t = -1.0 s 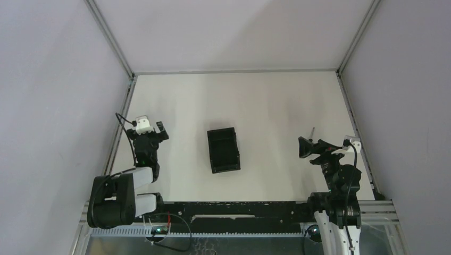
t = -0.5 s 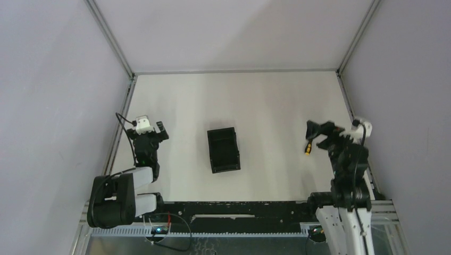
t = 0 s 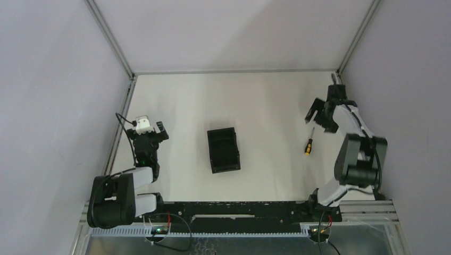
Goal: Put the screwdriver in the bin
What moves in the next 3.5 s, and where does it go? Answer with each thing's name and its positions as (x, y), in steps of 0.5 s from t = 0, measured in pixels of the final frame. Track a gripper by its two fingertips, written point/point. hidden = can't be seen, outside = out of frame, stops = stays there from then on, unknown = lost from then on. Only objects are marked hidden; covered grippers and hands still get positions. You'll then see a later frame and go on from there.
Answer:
yellow and black screwdriver: (310, 142) (311, 139) (305, 129) (263, 126) (223, 144) hidden (225, 153) (225, 153)
right gripper: (307, 121)/(326, 132) (307, 139)/(316, 143) (303, 130)/(306, 131) (261, 125)/(265, 125) (221, 143)/(225, 141) (220, 154)/(225, 152) (222, 146)/(233, 143) (256, 151)/(268, 150)

